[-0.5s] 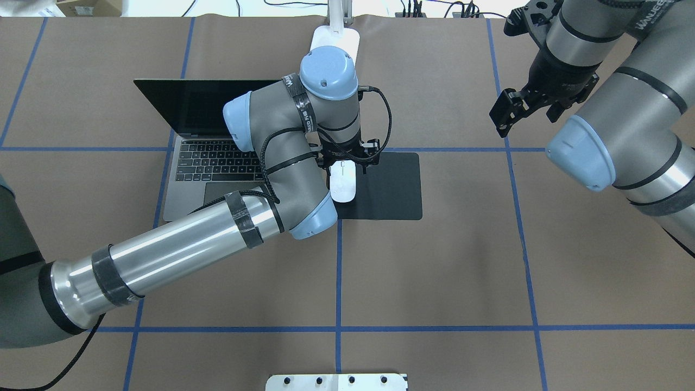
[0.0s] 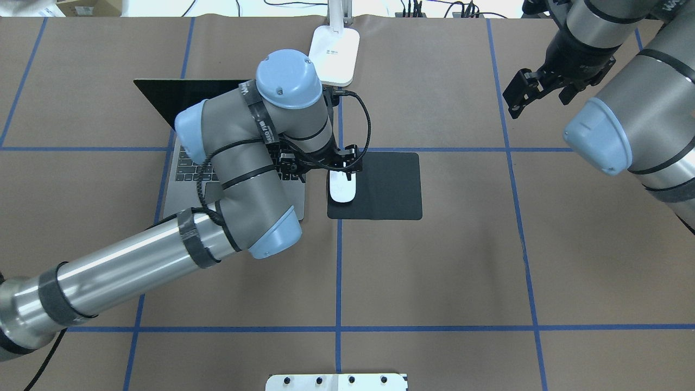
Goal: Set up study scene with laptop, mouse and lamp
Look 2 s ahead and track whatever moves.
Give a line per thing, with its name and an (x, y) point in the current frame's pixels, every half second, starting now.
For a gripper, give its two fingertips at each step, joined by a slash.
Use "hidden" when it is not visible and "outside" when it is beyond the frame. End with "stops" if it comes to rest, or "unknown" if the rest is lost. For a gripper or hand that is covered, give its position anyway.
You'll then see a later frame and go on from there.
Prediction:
robot's left gripper: (305, 177)/(346, 175) (240, 172)/(283, 174) (115, 149)/(158, 157) outside/(34, 136) outside
robot's right gripper: (514, 115)/(561, 102) (556, 110)/(603, 100) (617, 108)/(661, 104) (666, 113)/outside outside

